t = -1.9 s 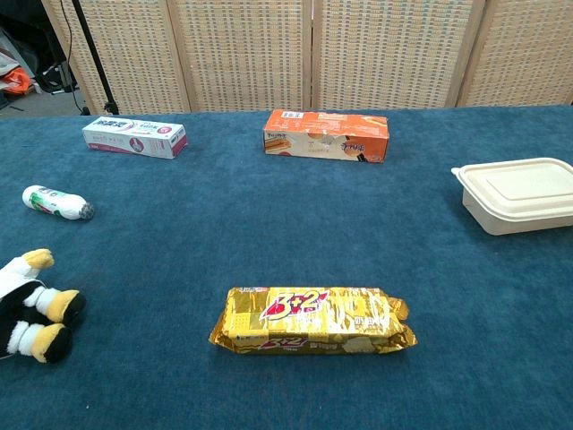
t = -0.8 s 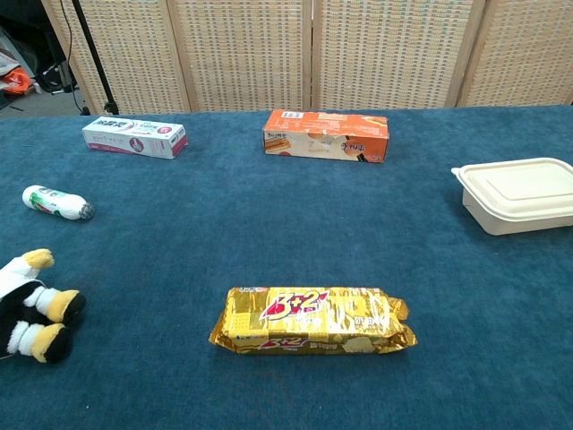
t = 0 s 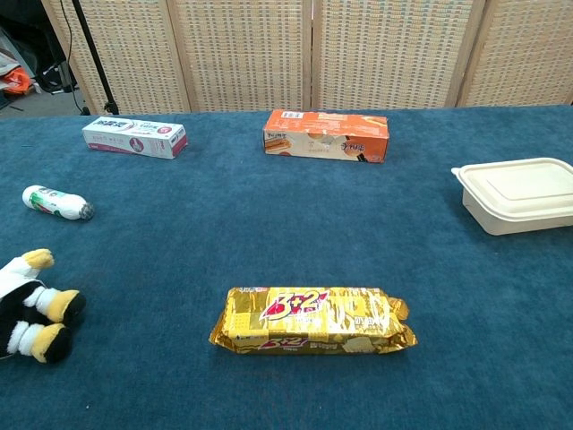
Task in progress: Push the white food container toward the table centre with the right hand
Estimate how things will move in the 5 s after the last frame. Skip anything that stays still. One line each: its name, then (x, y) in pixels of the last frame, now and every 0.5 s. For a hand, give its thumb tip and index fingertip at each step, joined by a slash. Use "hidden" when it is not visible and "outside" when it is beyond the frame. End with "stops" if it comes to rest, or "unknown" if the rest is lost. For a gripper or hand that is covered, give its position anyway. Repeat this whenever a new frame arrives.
white lidded food container: (526, 194) (526, 194) (526, 194) (526, 194) (526, 194) (522, 195) (502, 199) (490, 200) (490, 199) (470, 192) (455, 191)
right robot hand: outside outside outside outside outside outside (554, 215)/(543, 176) (546, 216)/(535, 174) (546, 227)/(537, 182) (533, 231)/(524, 183) (521, 235)/(511, 185)

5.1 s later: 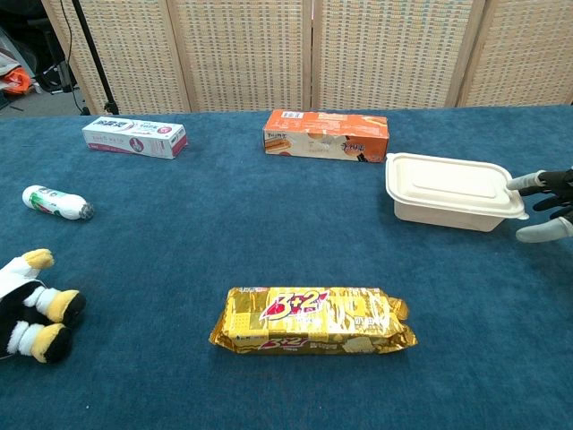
white lidded food container: (452, 191) (439, 193) (416, 189) (399, 186) (386, 182) (367, 180) (350, 178) (339, 174) (326, 171) (310, 168) (303, 168)
right robot hand: (518, 236)/(509, 185) (498, 230)/(488, 183) (480, 238)/(470, 188) (463, 236)/(453, 185) (447, 233)/(438, 181) (427, 236)/(418, 183) (407, 237)/(398, 183) (392, 232)/(385, 180) (376, 231)/(370, 179) (358, 233)/(352, 178) (348, 223)/(341, 170)

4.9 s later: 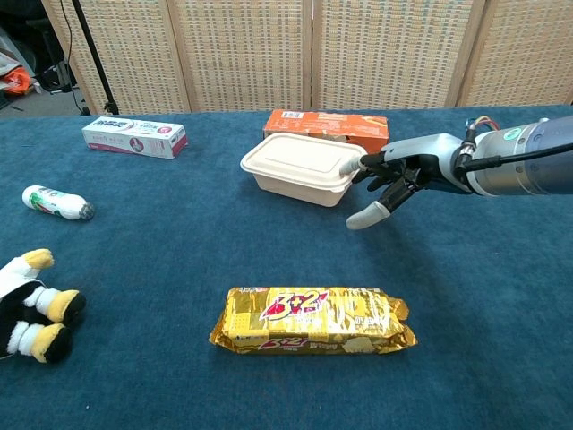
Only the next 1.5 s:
right robot hand: (348, 224)/(341, 170) (348, 220)/(342, 169) (401, 200)/(394, 150) (478, 179)/(463, 125)

